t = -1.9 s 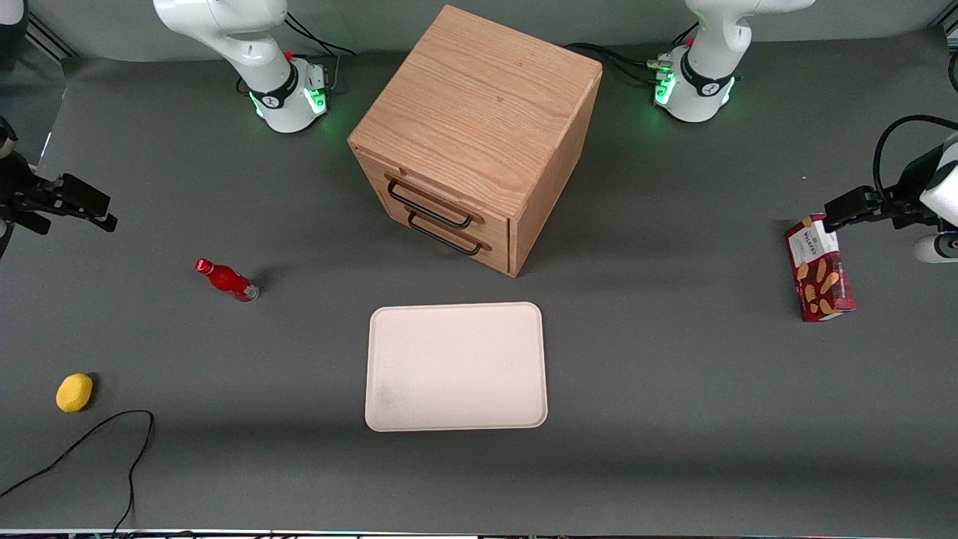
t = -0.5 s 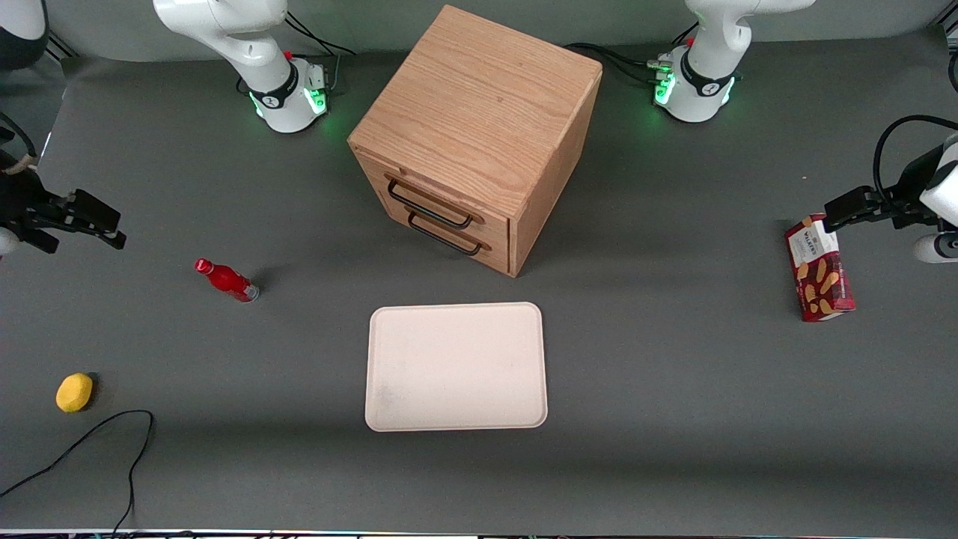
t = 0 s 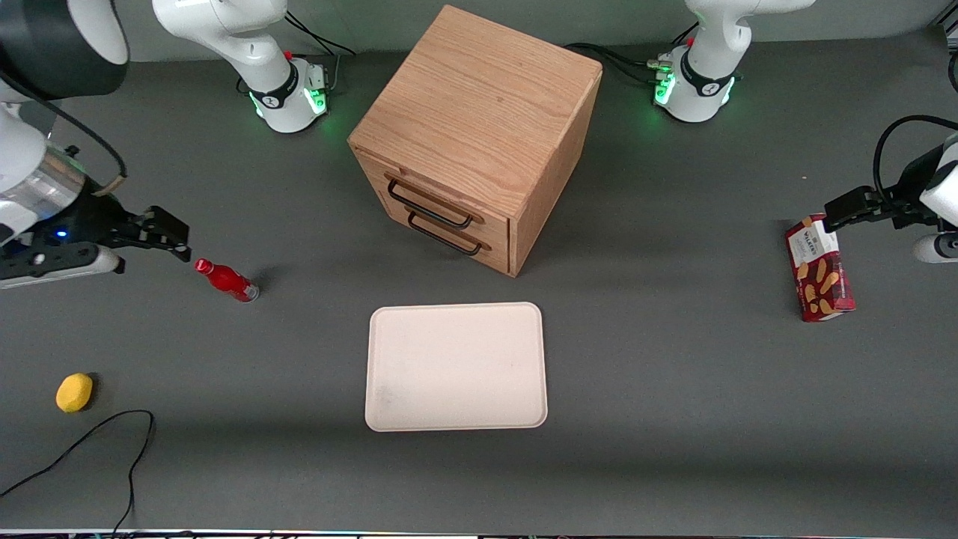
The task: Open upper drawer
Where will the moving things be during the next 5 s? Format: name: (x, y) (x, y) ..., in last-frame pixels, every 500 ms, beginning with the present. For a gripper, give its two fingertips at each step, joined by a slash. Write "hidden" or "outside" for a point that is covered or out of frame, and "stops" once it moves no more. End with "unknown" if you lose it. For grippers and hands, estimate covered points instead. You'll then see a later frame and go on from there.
gripper: (128, 268)/(188, 257) (193, 259)/(253, 240) (267, 236)/(323, 209) (331, 212)/(380, 178) (349, 234)/(390, 196) (371, 234)/(410, 195) (373, 235)/(406, 191) (385, 229)/(412, 181) (384, 228)/(412, 181) (388, 230)/(415, 184) (398, 237)/(425, 193)

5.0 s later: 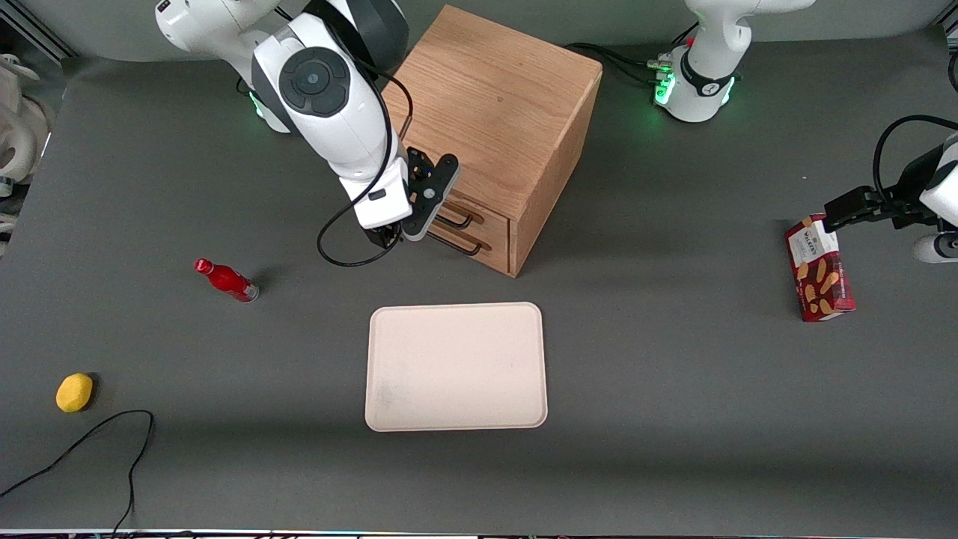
wooden upper drawer with black handle: (461, 148) (461, 148) (461, 148) (461, 148) (461, 148) (460, 150) (459, 152) (457, 154) (453, 163) (448, 169) (443, 179)
gripper: (398, 237)/(425, 193) (401, 243)/(426, 201) (400, 245)/(426, 203) (401, 248)/(426, 207) (402, 251)/(427, 211) (403, 253)/(427, 213) (402, 257)/(427, 218) (402, 260)/(427, 221) (394, 267)/(420, 228) (389, 277)/(416, 238) (383, 290)/(411, 251)

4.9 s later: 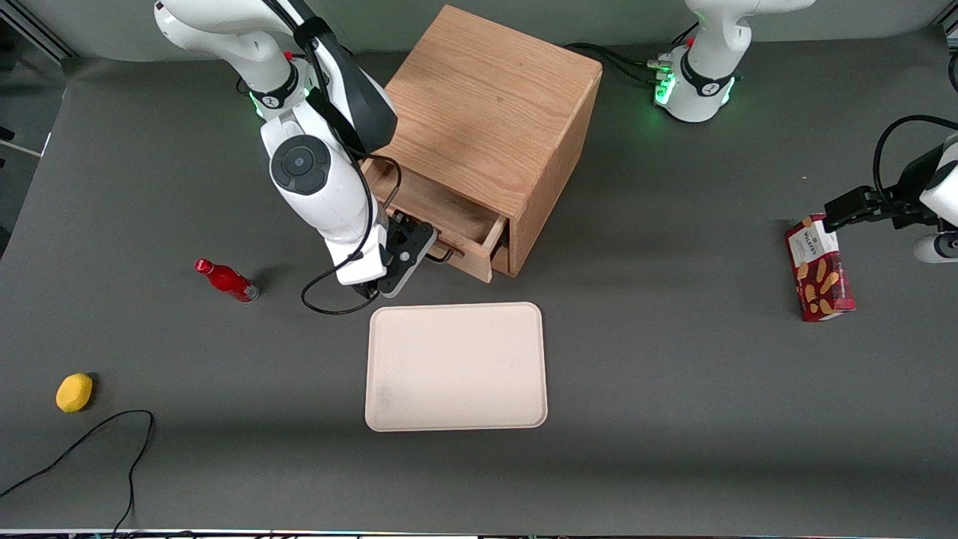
wooden upper drawer with black handle: (443, 178) (439, 185) (436, 192) (431, 199) (427, 206) (423, 212) (419, 220) (414, 227) (411, 234) (407, 240) (405, 243)
gripper: (384, 288)/(412, 249) (379, 295)/(407, 255) (369, 303)/(397, 262) (360, 310)/(389, 270) (356, 317)/(386, 277) (350, 326)/(381, 286) (341, 335)/(372, 296) (336, 340)/(368, 300) (329, 350)/(362, 310) (322, 353)/(356, 314) (320, 355)/(354, 317)

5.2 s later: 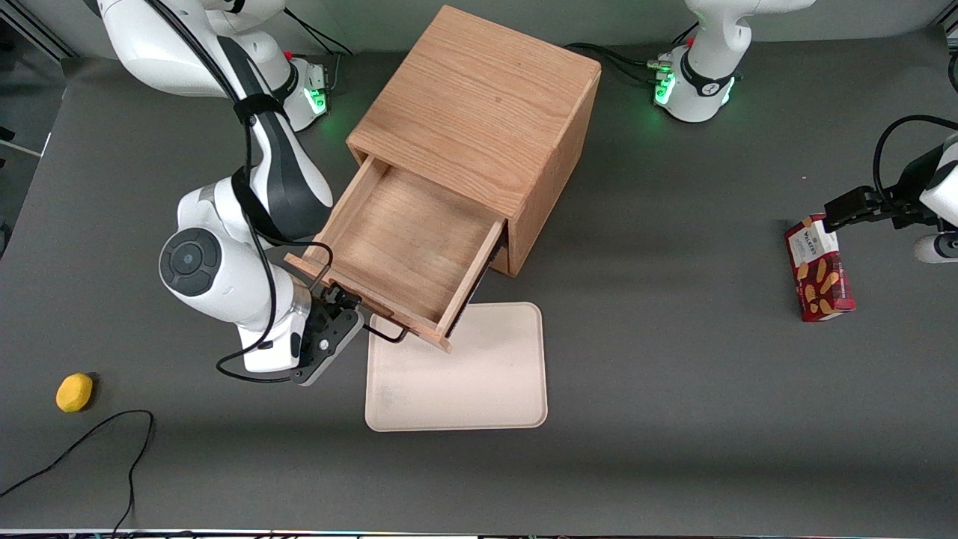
gripper: (321, 357)/(355, 318) (323, 359)/(357, 321) (314, 365)/(348, 327) (312, 365)/(348, 326) (297, 357)/(334, 316) (244, 342)/(290, 297) (150, 312)/(209, 271) (106, 248)/(167, 226) (75, 226)/(137, 212) (59, 233)/(122, 223) (60, 231)/(121, 227)

